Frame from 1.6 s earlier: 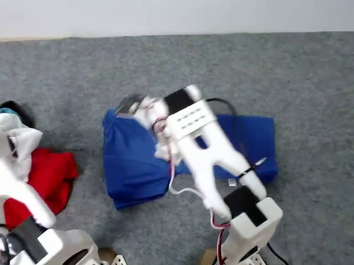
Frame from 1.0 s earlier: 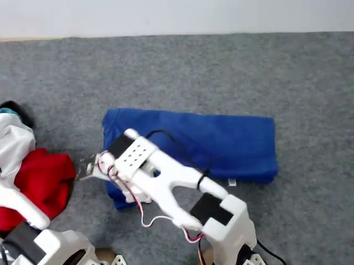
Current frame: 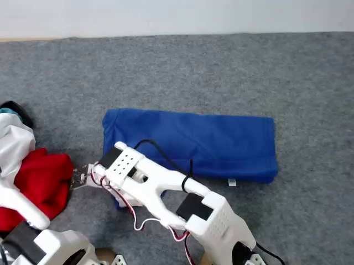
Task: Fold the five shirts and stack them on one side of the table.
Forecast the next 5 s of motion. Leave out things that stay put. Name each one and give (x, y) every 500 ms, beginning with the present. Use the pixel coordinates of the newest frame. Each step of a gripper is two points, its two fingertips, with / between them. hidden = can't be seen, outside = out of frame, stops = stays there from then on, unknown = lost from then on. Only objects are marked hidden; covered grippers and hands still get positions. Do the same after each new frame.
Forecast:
right gripper: (131, 201)/(134, 194) (128, 198)/(131, 193) (126, 180)/(129, 176) (139, 148)/(143, 144) (148, 139)/(152, 135) (141, 143)/(147, 134) (136, 150)/(143, 140) (136, 134)/(143, 125) (117, 141)/(125, 132) (127, 153)/(135, 144) (131, 144)/(139, 136)

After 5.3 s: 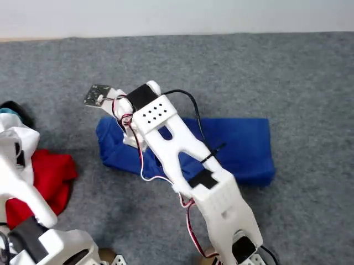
blue shirt: (187, 149) (187, 149) (187, 149) (187, 149) (187, 149) (187, 149) (187, 149) (187, 149) (187, 149) (196, 153) (226, 154)
left gripper: (4, 159)/(12, 157) (15, 147)/(24, 146) (27, 134)/(36, 135) (19, 141)/(28, 140) (11, 148)/(20, 146) (10, 152)/(19, 149) stops
right gripper: (134, 139)/(141, 131) (146, 148)/(154, 139) (158, 156)/(167, 148) (177, 148)/(187, 141) (196, 140)/(207, 134) (225, 136)/(238, 133) (244, 137)/(261, 136) (242, 142)/(259, 141) (246, 147)/(255, 147) (260, 153)/(265, 154) (291, 152)/(296, 154)

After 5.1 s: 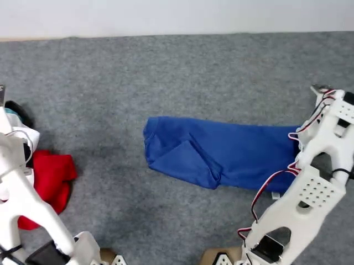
blue shirt: (232, 154) (221, 152) (208, 151) (195, 150) (189, 149) (186, 149) stops
left gripper: (11, 153)/(20, 151) (11, 153)/(20, 151) (11, 153)/(20, 151) (11, 153)/(20, 151) (16, 157)/(25, 155) stops
right gripper: (298, 152)/(303, 153) (264, 136)/(269, 137) (229, 124)/(234, 123) (196, 125)/(201, 123) (175, 124)/(180, 121) (158, 126)/(167, 120) (168, 117)/(180, 111) (194, 123)/(206, 117) (173, 136)/(184, 129) (171, 141)/(183, 134) (185, 139)/(199, 134)

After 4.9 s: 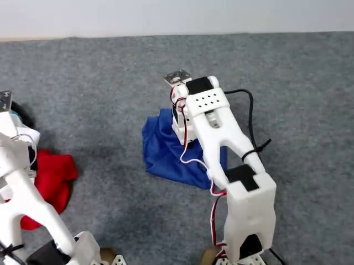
right gripper: (185, 140)/(199, 135) (186, 137)/(200, 132) (181, 140)/(187, 138) (166, 147)/(171, 144) (151, 151)/(156, 147) (154, 147)/(164, 140) (166, 154)/(176, 147) (143, 170)/(149, 163) (158, 165)/(165, 159) (145, 165)/(150, 160) (149, 121)/(154, 118)

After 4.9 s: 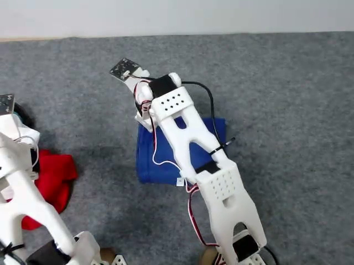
right gripper: (150, 123)/(155, 119) (147, 116)/(152, 113) (169, 127)/(174, 123) (195, 153)/(200, 151) (209, 177)/(214, 175) (213, 168)/(219, 166) (211, 177)/(216, 175) (209, 159)/(216, 156) (201, 146)/(216, 143) (194, 146)/(213, 143) (199, 149)/(206, 147)

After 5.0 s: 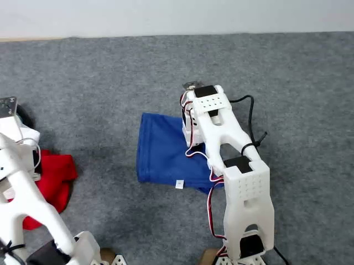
blue shirt: (182, 151) (197, 144) (205, 127) (206, 120) (206, 120) (206, 120) (206, 120) (206, 119) (225, 121) (255, 124) (285, 128)
left gripper: (20, 161)/(29, 159) (20, 161)/(29, 159) (22, 162)/(31, 160) (25, 164)/(34, 162) (25, 164)/(34, 162) (25, 164)/(34, 163) (26, 165)/(35, 163) stops
right gripper: (199, 149)/(206, 147) (218, 134)/(224, 132) (225, 111)/(229, 107) (223, 95)/(233, 88) (223, 77)/(240, 79) (204, 80)/(220, 87) (201, 97)/(215, 107) (207, 107)/(215, 114) (229, 111)/(233, 115) (263, 113)/(267, 116) (296, 115)/(301, 118)

